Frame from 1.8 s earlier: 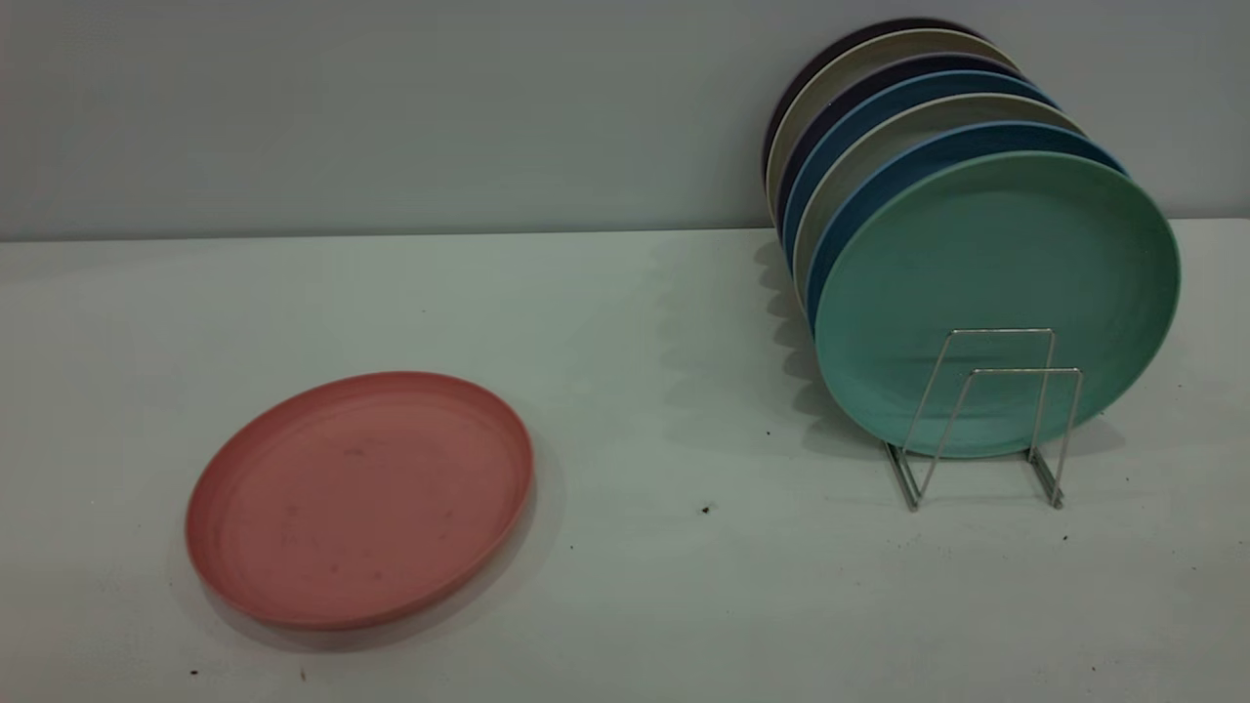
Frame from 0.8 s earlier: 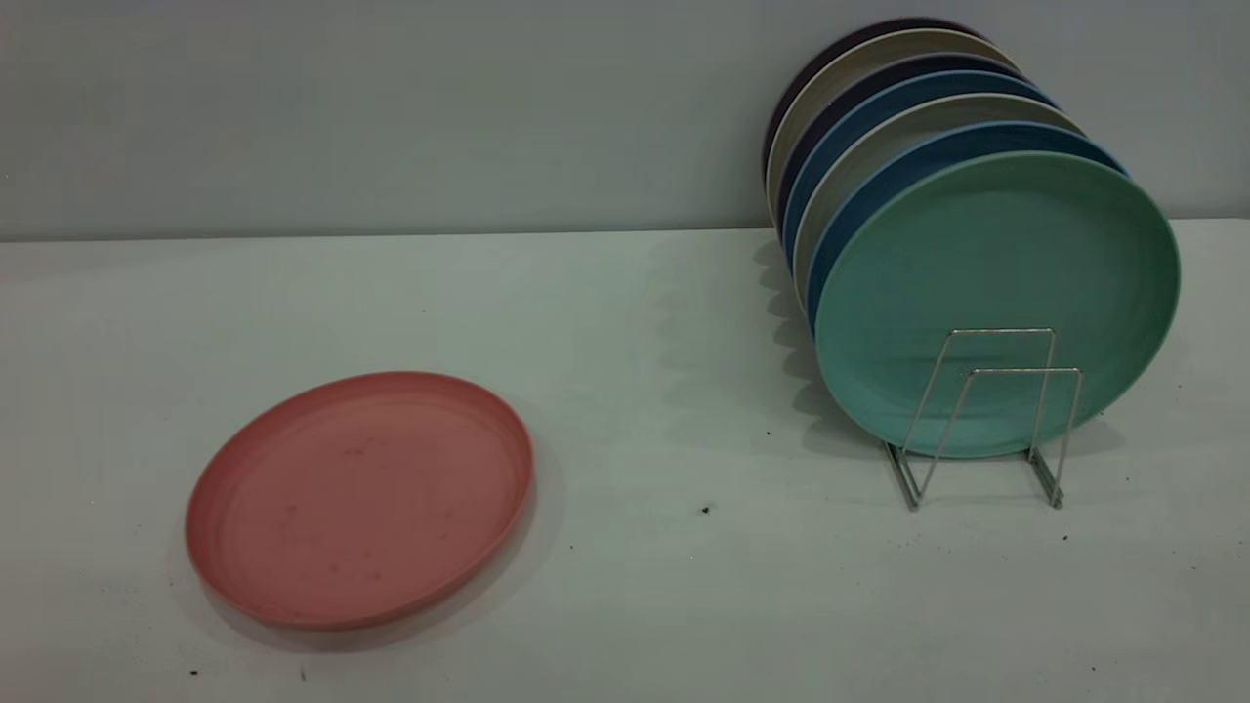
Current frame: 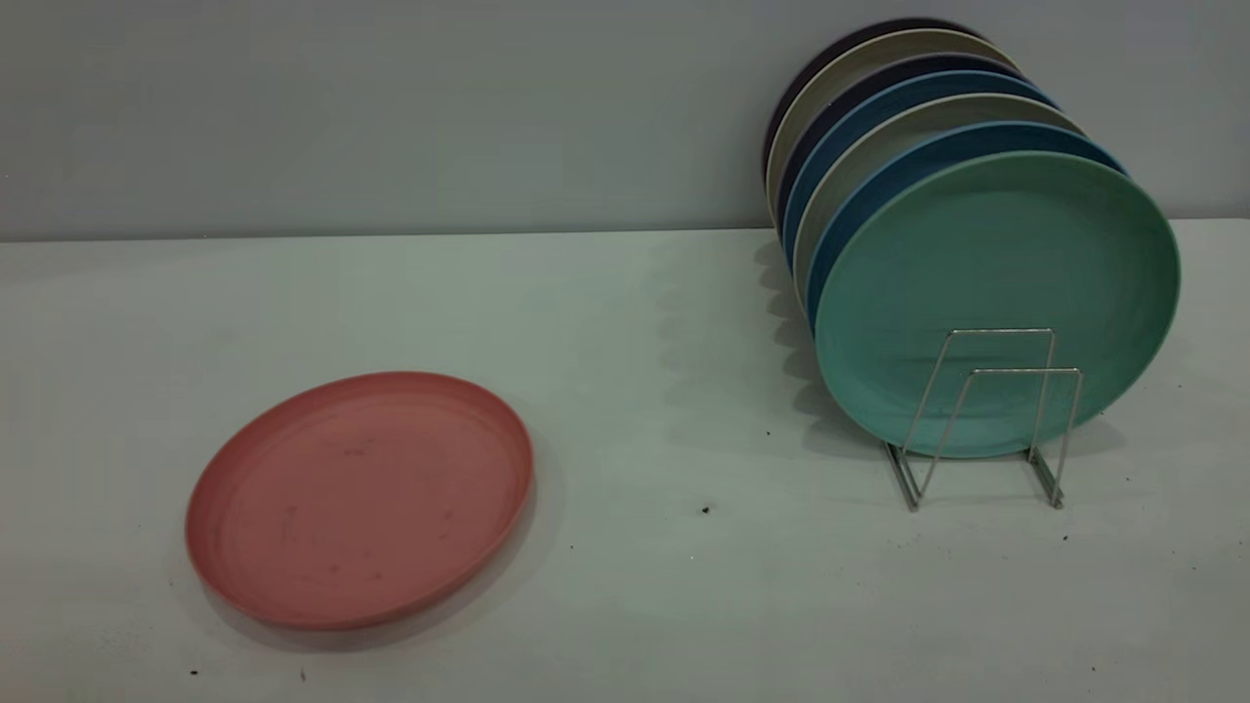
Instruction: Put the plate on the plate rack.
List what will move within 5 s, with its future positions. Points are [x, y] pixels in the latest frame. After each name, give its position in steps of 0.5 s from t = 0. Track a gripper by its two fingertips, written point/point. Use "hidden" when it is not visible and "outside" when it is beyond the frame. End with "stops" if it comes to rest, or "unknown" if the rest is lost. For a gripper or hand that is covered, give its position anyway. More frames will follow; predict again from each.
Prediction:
pink plate: [359, 500] [359, 500] [359, 500] [359, 500] [359, 500] [359, 500] [359, 500] [389, 494] [413, 398] [463, 315] [621, 325]
robot's left gripper: outside outside outside/[42, 452] [123, 467]/[194, 449] [95, 506]/[163, 485] [157, 509]/[218, 484] [186, 536]/[231, 516] [245, 507]/[246, 507] [236, 346]/[238, 346] [312, 279]/[313, 279] [467, 289]/[468, 289]
robot's right gripper: outside outside outside outside outside outside outside outside outside [1056, 202]/[1104, 229] [982, 280]/[1025, 303]

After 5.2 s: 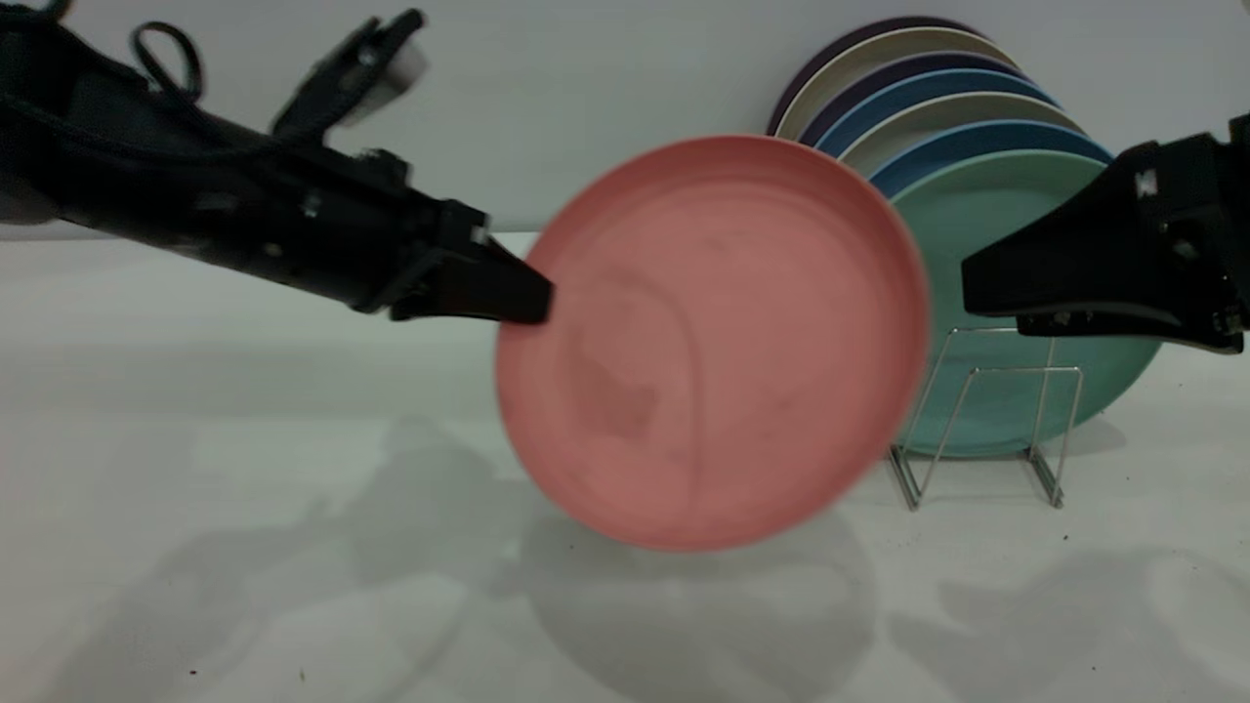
pink plate: [713, 344] [809, 360] [862, 371] [1022, 426] [1130, 316] [1115, 197] [1095, 165] [1082, 177] [1051, 222] [1035, 291] [1019, 339]
robot's left gripper: [549, 304]/[550, 304] [635, 321]/[637, 321] [677, 302]/[679, 302] [540, 264]/[563, 256] [371, 267]/[402, 249] [369, 282]/[400, 267] [363, 285]/[395, 270] [359, 286]/[392, 272] [358, 287]/[390, 274] [357, 290]/[390, 277] [346, 295]/[381, 280]
robot's right gripper: [973, 289]/[1017, 311] [964, 278]/[1008, 297] [969, 309]/[980, 315] [1097, 343]/[1105, 340] [1198, 192]/[1201, 176] [1166, 81]/[1166, 66] [1146, 54]/[1145, 38] [1109, 75]/[1107, 59] [1063, 123]/[1062, 108] [1050, 178]/[1048, 163] [1041, 201]/[1034, 160]

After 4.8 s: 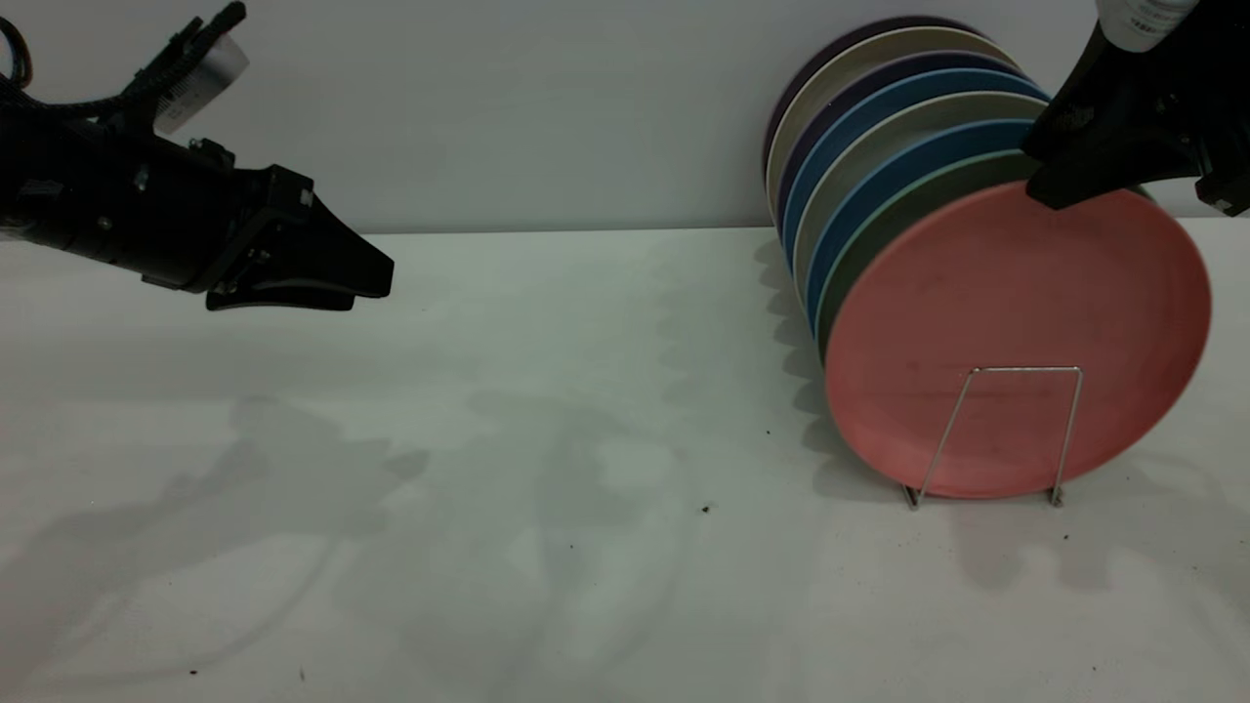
robot's left gripper: [354, 291]/[387, 278] [255, 308]/[297, 293] outside outside outside outside outside outside outside outside outside
robot's right gripper: [1044, 194]/[1038, 160] [1044, 116]/[1067, 101] outside outside outside outside outside outside outside outside outside

